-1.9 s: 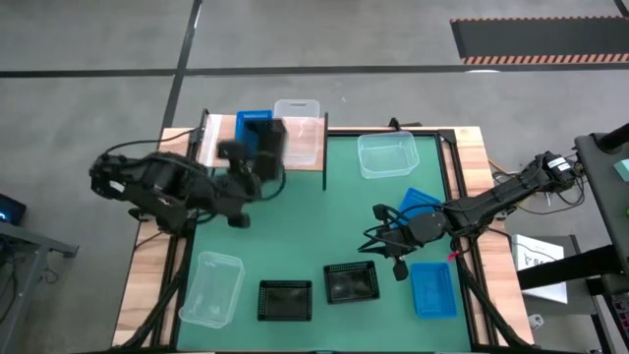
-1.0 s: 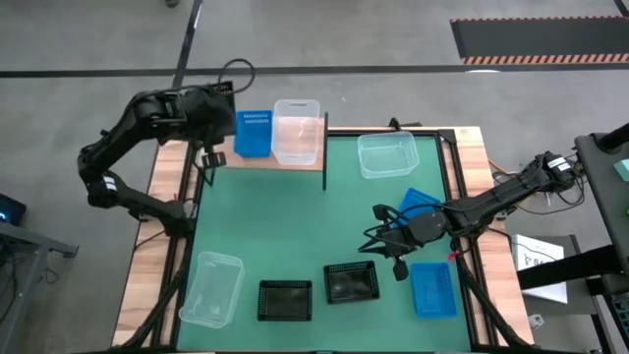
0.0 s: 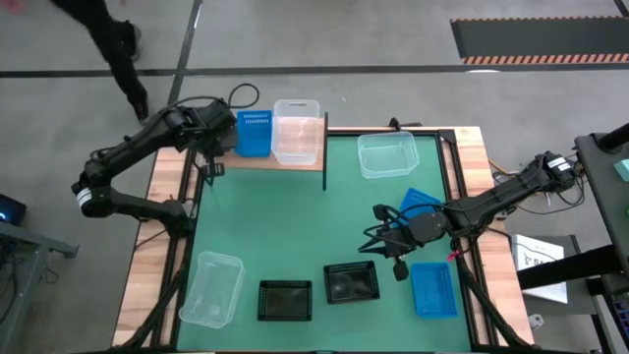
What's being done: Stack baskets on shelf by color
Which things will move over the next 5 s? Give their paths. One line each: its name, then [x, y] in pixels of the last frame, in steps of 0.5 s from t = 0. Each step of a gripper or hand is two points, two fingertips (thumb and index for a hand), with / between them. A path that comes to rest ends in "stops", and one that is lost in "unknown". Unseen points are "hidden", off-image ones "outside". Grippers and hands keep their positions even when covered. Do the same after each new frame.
human hand on the right: outside [92, 77]/[102, 87] [101, 122]/[114, 128] outside outside outside outside outside outside outside outside
robot's left gripper: [222, 146]/[222, 146] [223, 149]/[223, 150] [224, 146]/[224, 150] [246, 146]/[247, 150] [277, 185]/[277, 190] [288, 234]/[287, 240] [288, 215]/[289, 220] [284, 202]/[284, 206] [269, 190]/[270, 195] [262, 186]/[263, 191] [262, 187]/[264, 192]
robot's right gripper: [358, 251]/[358, 251] [358, 251]/[358, 251] [358, 251]/[358, 251] [358, 251]/[358, 251] [358, 251]/[358, 251] [356, 246]/[356, 246] [355, 206]/[355, 206] [353, 199]/[354, 197] [358, 175]/[365, 171] [359, 168]/[367, 164] [358, 169]/[365, 165]

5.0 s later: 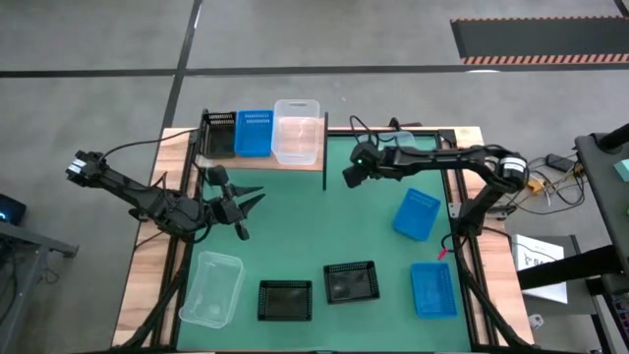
clear plastic container: [387, 154] [389, 157] [392, 148] [376, 128] [335, 110] [316, 107] [303, 108] [297, 116] [296, 127] stops
robot's right gripper: [358, 169]/[365, 165] [361, 169]/[361, 169] [366, 168]/[366, 168] [368, 159]/[368, 159] [338, 156]/[338, 156] [313, 157]/[313, 156] [312, 149]/[312, 149] [310, 153]/[310, 152] [311, 153]/[310, 148] [311, 151]/[309, 143] [304, 158]/[304, 157]

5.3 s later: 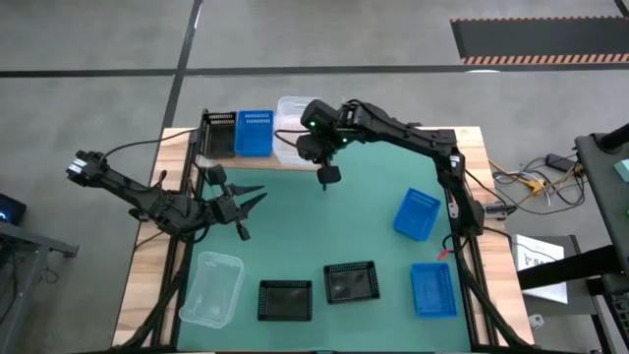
robot's left gripper: [263, 186]/[265, 191] [263, 186]/[265, 191] [264, 186]/[265, 192] [267, 190]/[269, 195] [279, 202]/[280, 207] [298, 248]/[299, 252] [308, 308]/[312, 310] [306, 303]/[308, 304] stops
robot's right gripper: [307, 158]/[307, 158] [309, 158]/[309, 158] [316, 208]/[316, 208] [326, 260]/[326, 260] [331, 270]/[331, 270] [340, 251]/[340, 251] [357, 245]/[357, 245] [359, 255]/[359, 255] stops

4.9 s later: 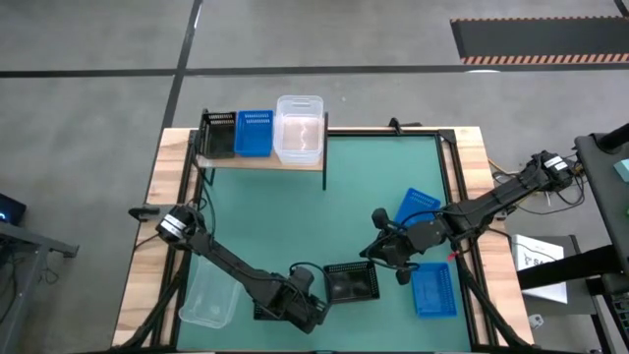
black plastic basket: [281, 299] [290, 285] [292, 253] [256, 161] [220, 115] [216, 123] [216, 129] [216, 128] [216, 127] [218, 133] [218, 133]
robot's left gripper: [305, 299]/[314, 304] [309, 300]/[309, 300] [302, 291]/[302, 291] [254, 186]/[254, 186] [225, 141]/[225, 141] [212, 137]/[212, 137] [217, 144]/[217, 144] [217, 141]/[217, 141] [218, 140]/[218, 141] [218, 137]/[219, 143] [254, 163]/[255, 169]

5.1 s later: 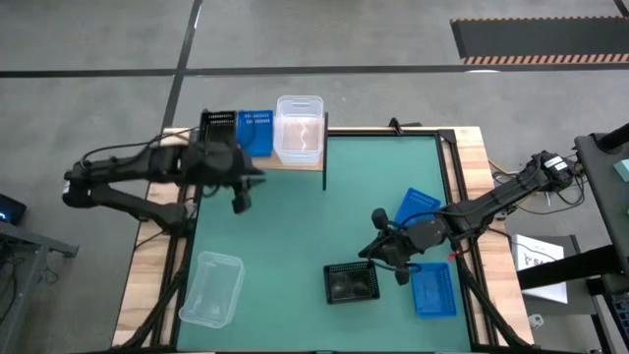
black plastic basket: [351, 282] [351, 282] [351, 282] [351, 282] [341, 277] [325, 269] [322, 269] [322, 269] [325, 259] stops
robot's left gripper: [263, 172]/[264, 177] [290, 228]/[289, 234] [292, 261]/[291, 267] [293, 256]/[292, 262] [294, 241]/[294, 247] [294, 241]/[294, 247] [296, 244]/[296, 250] [295, 283]/[295, 283] [290, 255]/[290, 256] [318, 271]/[318, 271] [321, 279]/[321, 280]
robot's right gripper: [358, 255]/[358, 255] [356, 256]/[356, 256] [355, 259]/[355, 257] [367, 275]/[367, 274] [331, 275]/[331, 275] [323, 230]/[323, 230] [360, 255]/[360, 255] [362, 255]/[362, 255] [361, 255]/[361, 255] [359, 255]/[359, 255] [356, 263]/[356, 263]

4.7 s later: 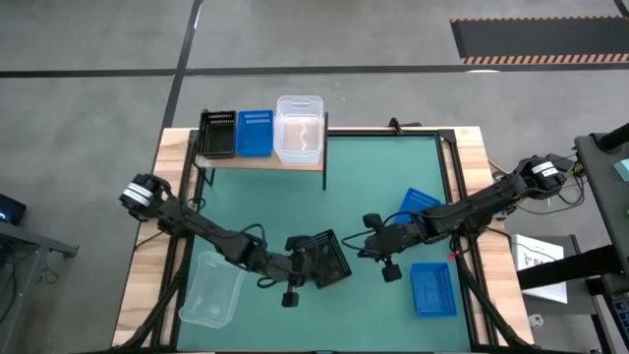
black plastic basket: [325, 259] [322, 259] [313, 258] [313, 258] [313, 259] [307, 253] [276, 205] [229, 135] [222, 122] [217, 124] [216, 122]
robot's left gripper: [320, 278]/[320, 278] [320, 280]/[320, 281] [312, 279]/[311, 285] [317, 281]/[316, 293] [316, 283]/[315, 290] [306, 286]/[306, 287] [270, 238]/[270, 238] [234, 158]/[234, 158] [233, 142]/[233, 142] [222, 142]/[222, 142] [219, 144]/[219, 144]
robot's right gripper: [358, 257]/[358, 257] [345, 265]/[345, 265] [328, 256]/[328, 256] [334, 256]/[334, 256] [335, 259]/[335, 259] [340, 257]/[340, 257] [347, 253]/[347, 253] [342, 244]/[342, 244] [333, 213]/[333, 213] [336, 219]/[336, 219] [336, 219]/[336, 219]

